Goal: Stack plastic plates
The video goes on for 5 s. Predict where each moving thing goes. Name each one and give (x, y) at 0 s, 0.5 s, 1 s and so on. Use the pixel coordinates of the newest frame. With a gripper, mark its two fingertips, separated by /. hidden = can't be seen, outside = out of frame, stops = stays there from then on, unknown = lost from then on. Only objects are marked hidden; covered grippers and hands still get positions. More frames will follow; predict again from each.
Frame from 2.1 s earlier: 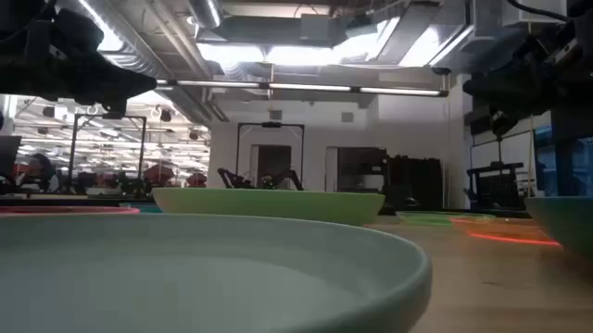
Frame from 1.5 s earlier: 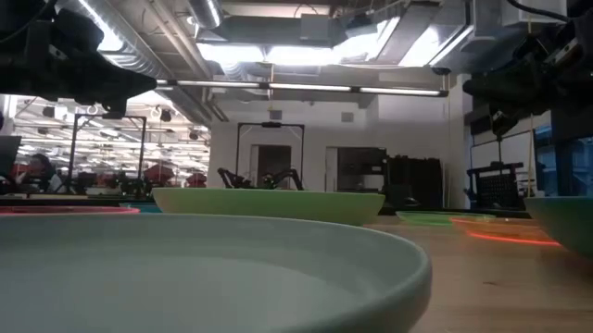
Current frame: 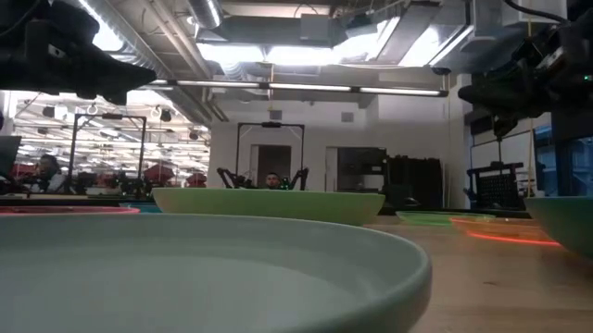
robot's left gripper: (155, 75)/(155, 74) (156, 53)/(156, 53) (165, 75)/(165, 75) (171, 86)/(171, 85) (194, 66)/(194, 66) (238, 49)/(238, 49) (269, 52)/(269, 52) (278, 67)/(278, 67) (278, 63)/(278, 63) (280, 55)/(280, 55) (280, 55)/(280, 55)
robot's right gripper: (458, 94)/(458, 95) (456, 82)/(456, 83) (457, 72)/(457, 73) (457, 75)/(456, 75) (457, 80)/(456, 80) (457, 82)/(457, 83) (461, 72)/(461, 73) (458, 83)/(457, 83) (483, 72)/(481, 73) (542, 99)/(532, 105) outside/(544, 190)

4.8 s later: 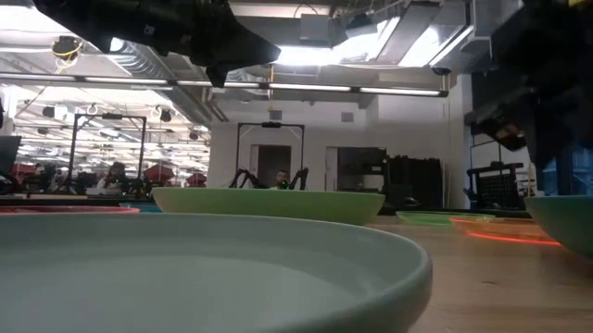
dark green plate: (574, 227) (574, 227) (581, 226) (582, 169) (494, 146) (407, 123) (329, 132) (293, 156) (289, 179) (290, 190) (290, 199)
light green plate: (269, 209) (269, 209) (269, 209) (269, 209) (269, 209) (269, 209) (269, 209) (272, 209) (287, 210) stops
robot's left gripper: (280, 55)/(280, 55) (280, 55)/(280, 55) (280, 55)/(280, 55) (280, 55)/(280, 55) (280, 55)/(280, 55) (282, 47)/(282, 47) (286, 11)/(286, 11) (286, 10)/(286, 10) (286, 10)/(286, 10) (286, 12)/(286, 12) (286, 26)/(286, 23)
robot's right gripper: (587, 151)/(540, 167) outside/(554, 210) (586, 218)/(581, 219) (567, 170)/(565, 170) (441, 94)/(440, 95) (385, 96)/(385, 96) (345, 115)/(345, 115) (321, 140)/(321, 140) (320, 163)/(320, 164) (329, 147)/(330, 152) (388, 134)/(387, 137)

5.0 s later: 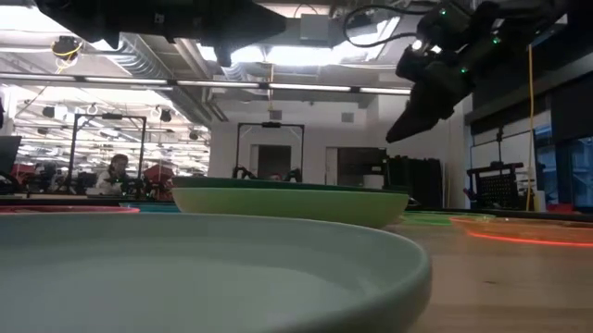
opaque magenta plate: hidden hidden hidden hidden hidden hidden hidden (317, 141) (309, 145) (300, 166) hidden
robot's left gripper: (286, 26)/(286, 23) (283, 40)/(284, 35) stops
robot's right gripper: (388, 134)/(387, 137) (376, 162)/(382, 161) (358, 187)/(365, 188) (351, 205)/(358, 206) (352, 209)/(354, 210) (349, 201)/(350, 201) (351, 163)/(351, 163) (333, 144)/(333, 144) (312, 133)/(312, 133) (301, 162)/(301, 162) (301, 165)/(301, 165)

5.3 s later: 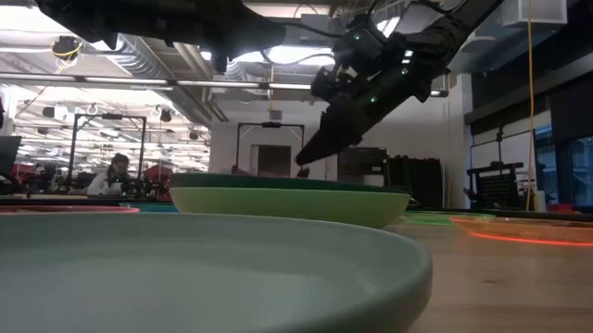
pale grey-green plate: (190, 279) (190, 279) (190, 279) (190, 279) (190, 279) (190, 279) (170, 279) (146, 202) (181, 62) (267, 87) (316, 142)
robot's left gripper: (284, 39)/(285, 34) (282, 53)/(283, 43) (251, 65)/(252, 44) (196, 109)/(197, 83) (137, 207)/(139, 187) (129, 239)/(126, 221) (143, 254)/(136, 243) (140, 248)/(139, 247) (192, 117)/(191, 114) (270, 98)/(270, 98) (279, 122)/(280, 122)
robot's right gripper: (297, 155)/(298, 157) (344, 88)/(334, 94) (414, 147)/(393, 149) (414, 147)/(394, 150) (414, 147)/(394, 150) (413, 148)/(394, 151) (413, 147)/(393, 150) (412, 147)/(393, 150) (412, 147)/(393, 150) (419, 144)/(404, 145) (439, 129)/(432, 127)

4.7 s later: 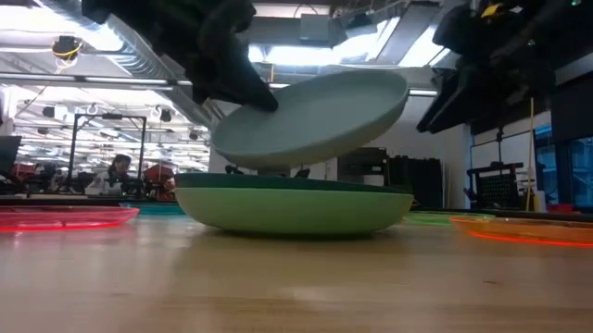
pale grey-green plate: (309, 121) (319, 149) hidden hidden hidden hidden hidden hidden hidden hidden hidden
translucent orange plate: (532, 231) (532, 231) (532, 231) (532, 231) (532, 231) (532, 231) (532, 231) (538, 232) (536, 232) (523, 221) (498, 182)
robot's left gripper: (275, 107)/(276, 106) (282, 141)/(283, 141) (265, 161)/(266, 161) (264, 159)/(270, 158) (323, 80)/(329, 73) (328, 88)/(331, 83) (327, 86)/(330, 81) (326, 86)/(330, 82) (326, 90)/(329, 86) stops
robot's right gripper: (429, 128)/(419, 127) (441, 137)/(434, 135) (449, 154)/(442, 150) (449, 154)/(441, 150) (459, 164)/(449, 160) (455, 167)/(448, 171) (471, 209)/(463, 211) (480, 219)/(472, 222) (474, 220)/(473, 220) (469, 200)/(469, 200) (452, 162)/(452, 162)

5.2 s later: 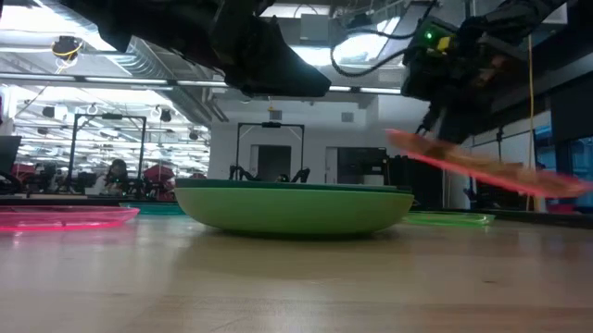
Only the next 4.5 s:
translucent orange plate: (488, 166) (379, 130) (338, 125) hidden hidden hidden hidden hidden hidden hidden
robot's left gripper: (325, 91)/(328, 87) (334, 61)/(338, 55) stops
robot's right gripper: (431, 148)/(431, 148) (373, 119)/(373, 119) (352, 110)/(352, 110) (334, 136)/(334, 136) (332, 141)/(331, 145) (376, 119)/(375, 122) (424, 166)/(423, 164) (414, 205)/(414, 199) (416, 212)/(417, 207) (423, 216)/(424, 213)

